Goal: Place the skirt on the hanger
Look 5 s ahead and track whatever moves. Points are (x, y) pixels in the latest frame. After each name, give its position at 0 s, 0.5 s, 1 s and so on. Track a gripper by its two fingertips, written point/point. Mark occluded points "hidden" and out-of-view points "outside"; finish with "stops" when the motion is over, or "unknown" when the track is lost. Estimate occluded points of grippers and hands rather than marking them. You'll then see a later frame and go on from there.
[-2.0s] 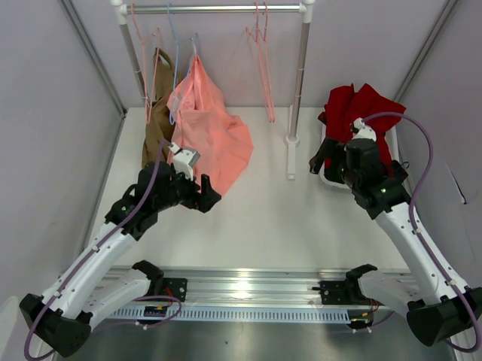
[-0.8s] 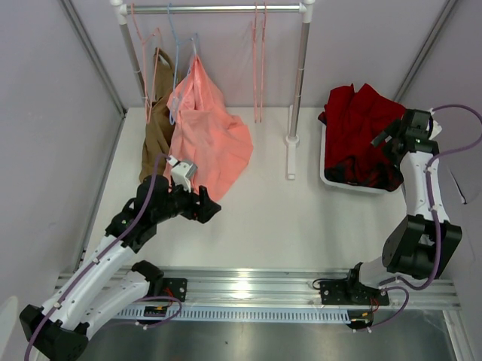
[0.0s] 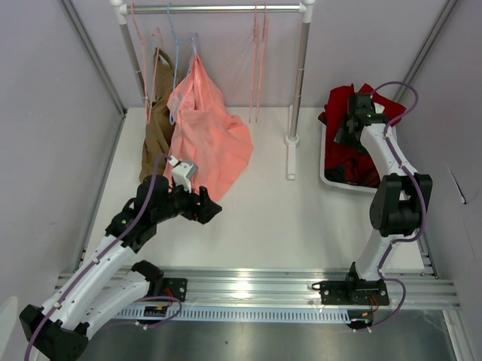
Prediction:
red skirt: (360, 129) (360, 129) (360, 126) (364, 113) (366, 94) (327, 136) (273, 184) (264, 187) stops
robot's left gripper: (203, 199)/(221, 207) (203, 199)/(221, 207) (204, 199)/(221, 208) (204, 200)/(221, 208) (204, 200)/(221, 208) (204, 199)/(221, 208) (203, 199)/(221, 207) (220, 204)/(236, 211) (230, 201)/(250, 205) (233, 201)/(252, 204) (237, 203)/(258, 208)
robot's right gripper: (343, 145)/(363, 153) (355, 155)/(357, 157) (375, 130)/(375, 130) (382, 95)/(382, 95) (400, 39)/(400, 39) (350, 71)/(350, 71) (282, 159)/(282, 159) (255, 179)/(255, 179) (253, 175)/(253, 175) stops

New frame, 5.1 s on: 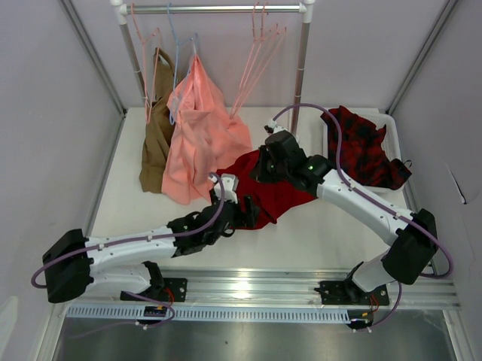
red skirt: (264, 187) (264, 188) (264, 188) (269, 187) (269, 187) (269, 187) (269, 187) (267, 189) (261, 186) (259, 206) (257, 219)
robot's left gripper: (237, 203)/(258, 207) (243, 202)/(247, 202) (244, 204)/(244, 204) (248, 209)/(248, 209) (250, 208)/(250, 208) (251, 209)/(251, 209) (245, 206)/(245, 206) (234, 200)/(234, 200) (209, 150)/(209, 150) (219, 185)/(219, 185) (220, 219)/(225, 219)
robot's right gripper: (252, 175)/(252, 175) (252, 176)/(252, 176) (250, 184)/(271, 184) (261, 220)/(283, 221) (261, 230)/(279, 232) (259, 231)/(268, 232) (288, 210)/(288, 210) (305, 183)/(305, 183) (296, 134)/(296, 134) (291, 168)/(291, 168) (283, 208)/(283, 208)

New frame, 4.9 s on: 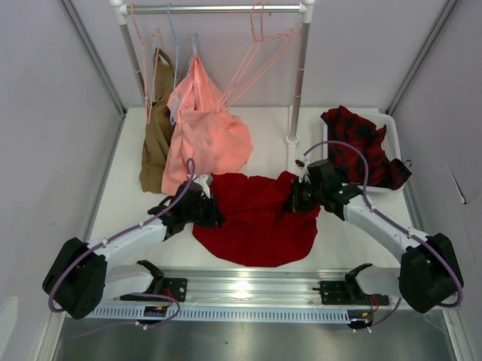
robot's left gripper: (221, 219)/(224, 219) (221, 202)/(231, 203) (239, 209)/(251, 215) (236, 206)/(245, 209) (241, 202)/(241, 202) (242, 203)/(242, 203) (243, 204)/(243, 204) stops
robot's right gripper: (283, 209)/(283, 209) (279, 202)/(279, 202) (279, 198)/(279, 198) (278, 201)/(278, 201) (277, 209)/(288, 208) (281, 207)/(295, 206) (284, 219)/(302, 216) (295, 216)/(301, 215) (291, 202)/(291, 202) (284, 208)/(287, 208) (283, 220)/(301, 219)

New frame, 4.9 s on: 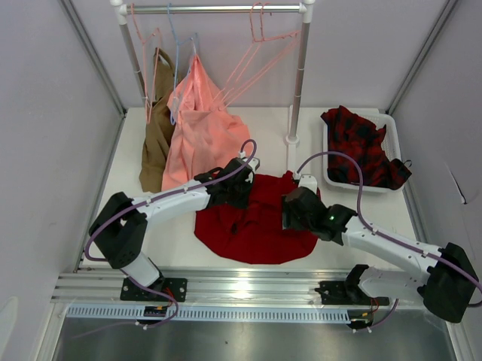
red skirt: (258, 217) (258, 217) (258, 216) (256, 221) (257, 227) stops
robot's left gripper: (246, 203)/(246, 203) (246, 203)/(247, 203) (246, 202)/(246, 202) (241, 189)/(241, 189) (239, 197)/(239, 197) (242, 206)/(247, 208) (244, 195)/(254, 200) (228, 100)/(245, 105) (225, 69)/(241, 70) (226, 57)/(242, 58) (233, 63)/(247, 65)
robot's right gripper: (283, 220)/(300, 218) (292, 224)/(309, 224) (301, 209)/(302, 209) (278, 208)/(278, 208) (277, 221)/(277, 221) (286, 225)/(286, 225) stops

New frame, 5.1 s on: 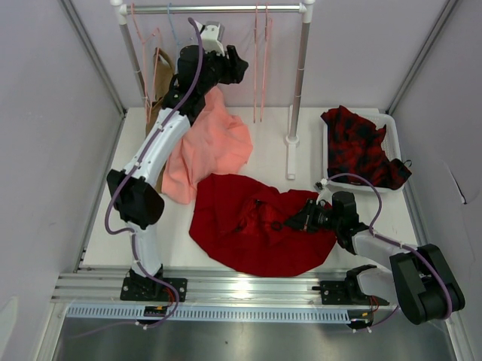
robot's left gripper: (233, 62)/(247, 64) (236, 65)/(251, 67) (246, 60)/(263, 62) (253, 66)/(271, 66) (256, 69)/(273, 69) (255, 69)/(272, 68) (257, 75)/(274, 74) (255, 75)/(273, 73) (263, 65)/(282, 62) (262, 80)/(280, 78) (257, 67)/(277, 64)

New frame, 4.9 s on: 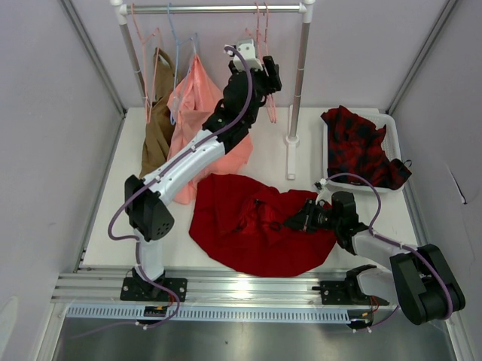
pink wire hanger: (260, 65) (255, 65) (252, 63) (251, 60) (251, 61) (252, 62) (252, 62) (252, 59) (246, 56) (237, 55) (235, 67)
robot's left gripper: (258, 69)/(277, 66) (245, 61)/(265, 57) (236, 33)/(256, 30) (244, 42)/(263, 40) (245, 48)/(263, 47) (242, 44)/(260, 43) (240, 35)/(258, 34) (245, 49)/(256, 48) (252, 48)/(252, 48) (243, 34)/(243, 34) (229, 73)/(229, 73)

